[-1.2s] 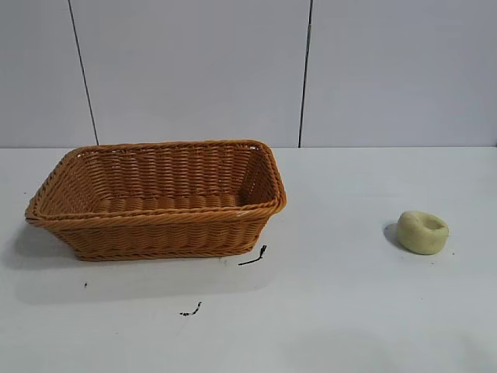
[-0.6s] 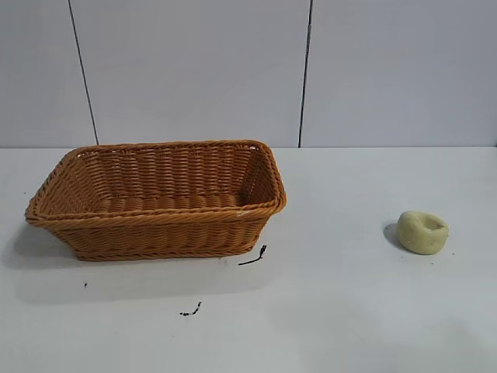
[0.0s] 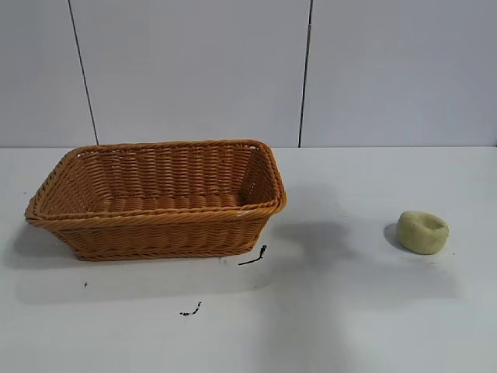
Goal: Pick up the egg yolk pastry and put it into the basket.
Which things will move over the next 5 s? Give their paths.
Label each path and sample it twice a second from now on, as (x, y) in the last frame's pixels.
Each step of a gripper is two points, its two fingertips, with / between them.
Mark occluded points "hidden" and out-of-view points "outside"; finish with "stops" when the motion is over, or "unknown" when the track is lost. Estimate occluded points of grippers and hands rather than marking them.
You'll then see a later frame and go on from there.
pale yellow egg yolk pastry: (422, 232) (422, 232) (422, 232) (422, 232) (423, 230) (426, 181) (400, 92) (298, 90) (191, 155) (179, 195) (177, 203)
robot's right gripper: outside (445, 181)/(494, 183) (410, 214)/(454, 213) (409, 225)/(454, 223) (409, 232)/(441, 231) (425, 217)/(427, 217) (433, 76)/(434, 76) (315, 69)/(317, 69) (185, 163)/(186, 163) (166, 184)/(200, 173) (176, 80)/(218, 75)

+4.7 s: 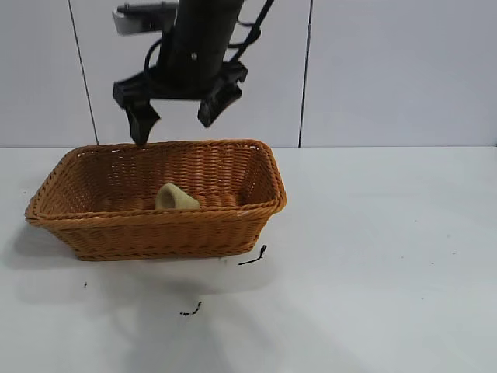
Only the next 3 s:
robot's right gripper: (157, 148)/(198, 137) (234, 76)/(273, 72) (375, 78)/(416, 78) (407, 58)/(453, 57) outside outside outside

